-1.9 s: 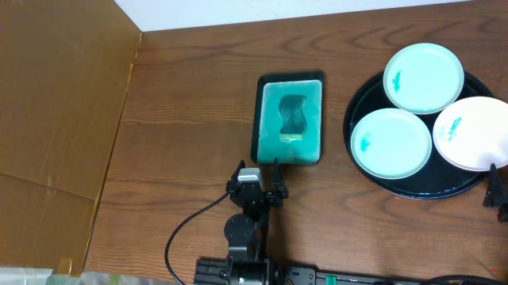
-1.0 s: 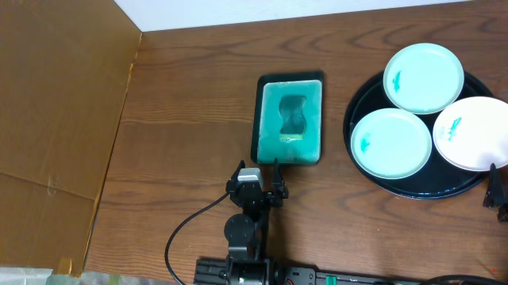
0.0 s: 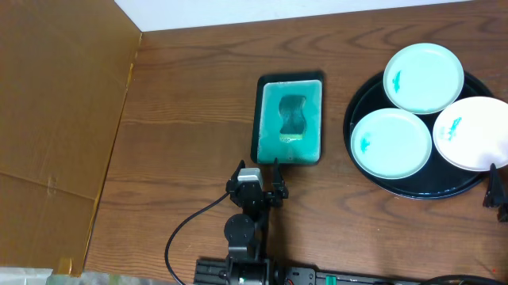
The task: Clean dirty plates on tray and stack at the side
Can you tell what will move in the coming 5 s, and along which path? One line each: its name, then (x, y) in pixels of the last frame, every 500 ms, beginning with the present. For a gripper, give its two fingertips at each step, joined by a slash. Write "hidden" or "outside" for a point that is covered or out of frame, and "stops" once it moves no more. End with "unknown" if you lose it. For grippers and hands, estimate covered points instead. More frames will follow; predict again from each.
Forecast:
left gripper: (242, 161)/(276, 159) (243, 159)/(278, 158) (247, 148)/(285, 154) (261, 119)/(297, 126) (271, 101)/(301, 106) (276, 103)/(305, 106) (278, 107)/(308, 109) (281, 114)/(306, 116) (279, 113)/(308, 115) (281, 113)/(306, 114) (281, 109)/(302, 111)

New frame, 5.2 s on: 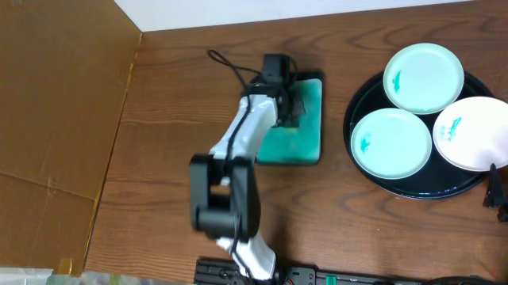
green and yellow sponge: (290, 109) (282, 94) (281, 91) (283, 94) (303, 97) (341, 107) (380, 128) (391, 131) stops
left gripper: (280, 107)/(301, 108) (273, 93)/(294, 95) (271, 90)/(292, 92) (273, 93)/(295, 95) (293, 95)/(314, 98) (329, 104)/(349, 109) (371, 123)/(390, 131) (377, 117)/(402, 126) (362, 109)/(388, 118) (343, 103)/(371, 111) (378, 121)/(403, 130)
right gripper: (493, 164)/(506, 164) (493, 164)/(506, 164) (493, 164)/(506, 164) (493, 164)/(506, 164) (493, 164)/(506, 164) (493, 164)/(506, 164) (493, 164)/(506, 164) (493, 164)/(506, 164) (492, 139)/(506, 135) (491, 108)/(506, 99) (448, 86)/(466, 74)

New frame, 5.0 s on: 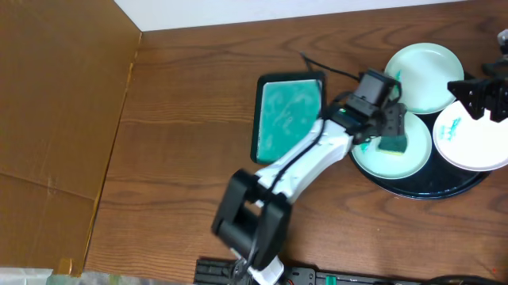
left gripper: (378, 121)/(403, 130) (380, 128)/(402, 136) (377, 132)/(395, 139) (375, 132)/(393, 139) (376, 131)/(395, 138) (377, 132)/(396, 139) (378, 132)/(397, 140) (379, 133)/(399, 141) (380, 135)/(399, 143) stops
right gripper: (448, 86)/(466, 74) (458, 88)/(467, 76) (438, 97)/(448, 86) (417, 117)/(425, 105) (415, 124)/(421, 113) (418, 127)/(421, 116) (420, 129)/(421, 118) stops

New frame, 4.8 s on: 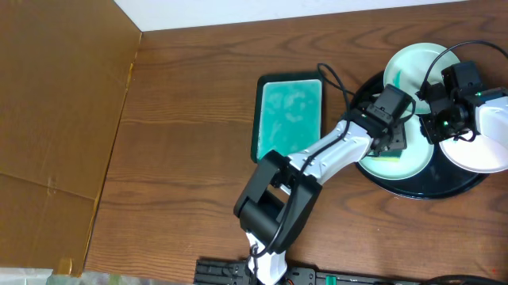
green and yellow sponge: (388, 138) (389, 140) (385, 138) (377, 130) (393, 130) (384, 117) (376, 110) (377, 128) (369, 132) (347, 108) (278, 105)
mint green plate: (394, 144) (394, 146) (393, 145) (390, 143) (391, 143) (390, 144) (390, 144) (390, 144) (389, 142) (389, 139) (389, 123)
mint green plate: (423, 78) (423, 78) (425, 79) (430, 80) (432, 80) (436, 81) (439, 82) (439, 82) (442, 84) (446, 86) (447, 87)
white plate: (480, 135) (480, 135) (479, 138) (478, 145) (477, 146) (475, 151) (474, 154) (474, 154) (472, 158) (470, 162) (470, 163)
left gripper: (381, 137)/(400, 146) (381, 137)/(400, 146) (377, 135)/(395, 144) (368, 127)/(386, 136) (382, 127)/(400, 134) (373, 115)/(391, 122) (365, 108)/(383, 115) (364, 122)/(379, 133) (359, 127)/(374, 137) (338, 108)/(356, 117) (268, 105)/(289, 108)
right gripper: (422, 131)/(421, 120) (423, 132)/(421, 121) (423, 133)/(420, 122) (422, 133)/(420, 123) (423, 133)/(420, 123) (423, 133)/(420, 123) (422, 132)/(420, 123) (422, 132)/(420, 122) (422, 131)/(419, 122) (422, 130)/(419, 120) (418, 110)/(414, 101)

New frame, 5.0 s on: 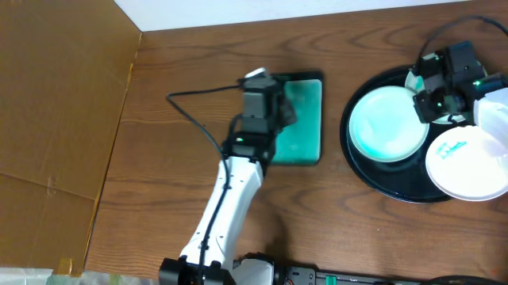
green and yellow sponge: (278, 105) (256, 113) (256, 113) (268, 110) (303, 106) (354, 114) (355, 112) (355, 110) (364, 116) (363, 105) (385, 86)
mint green plate: (389, 123) (383, 82) (383, 101) (404, 123) (393, 138) (390, 135) (388, 132) (386, 130) stops
mint green plate: (447, 87) (448, 87) (448, 87) (447, 87) (448, 86) (453, 85) (456, 88) (459, 91) (460, 92) (463, 96) (464, 98)
white plate: (470, 163) (470, 163) (470, 163) (470, 163) (470, 163) (471, 163) (467, 167) (463, 171) (463, 172) (456, 175) (453, 176)
left gripper: (268, 105)/(289, 108) (245, 113)/(265, 115) (245, 113)/(265, 115) (258, 110)/(277, 112) (292, 105)/(311, 111) (344, 112)/(363, 120) (346, 112)/(364, 120) (347, 111)/(365, 120) (353, 114)/(368, 124) (354, 107)/(370, 116) (375, 89)/(386, 95)
right gripper: (418, 110)/(414, 101) (381, 93)/(378, 85) (376, 112)/(373, 104) (428, 108)/(425, 100) (424, 124)/(422, 116) (421, 124)/(419, 116) stops

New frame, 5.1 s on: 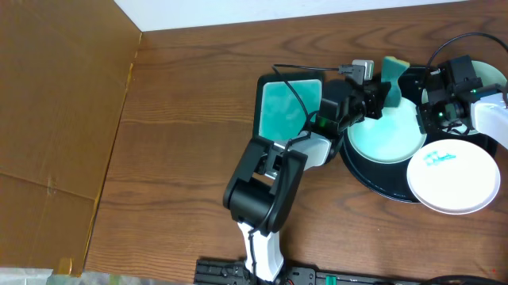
green and yellow sponge: (391, 82) (377, 108) (363, 113) (362, 116) (363, 120) (364, 118) (376, 104) (386, 102) (375, 109) (372, 106) (369, 103)
left gripper: (380, 85)/(390, 90) (364, 107)/(377, 117) (354, 112)/(370, 122) (353, 114)/(369, 124) (354, 117)/(369, 127) (355, 116)/(370, 126) (366, 104)/(380, 113) (373, 100)/(385, 110) (363, 106)/(375, 117) (361, 105)/(375, 115) (359, 104)/(375, 113)

